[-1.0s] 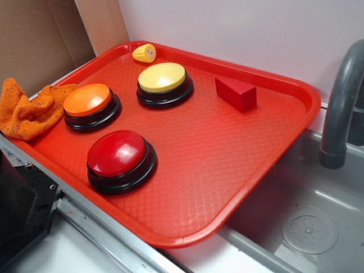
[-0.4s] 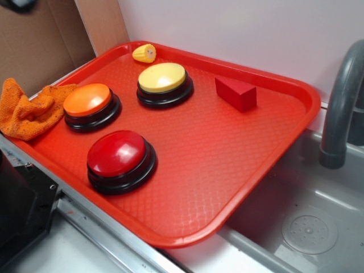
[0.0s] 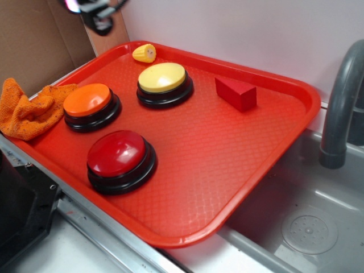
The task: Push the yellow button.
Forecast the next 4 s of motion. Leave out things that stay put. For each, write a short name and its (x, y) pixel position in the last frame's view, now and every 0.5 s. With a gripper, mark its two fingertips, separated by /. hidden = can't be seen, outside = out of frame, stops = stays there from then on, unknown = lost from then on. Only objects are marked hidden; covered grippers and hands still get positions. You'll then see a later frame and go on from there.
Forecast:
robot's right gripper: (85, 17)/(107, 33) (137, 47)/(162, 63) (148, 66)/(177, 79) (154, 72)/(182, 85) (131, 55)/(159, 69) (116, 41)/(144, 55) (109, 26)/(139, 41) (102, 17)/(133, 30) (97, 9)/(128, 23)

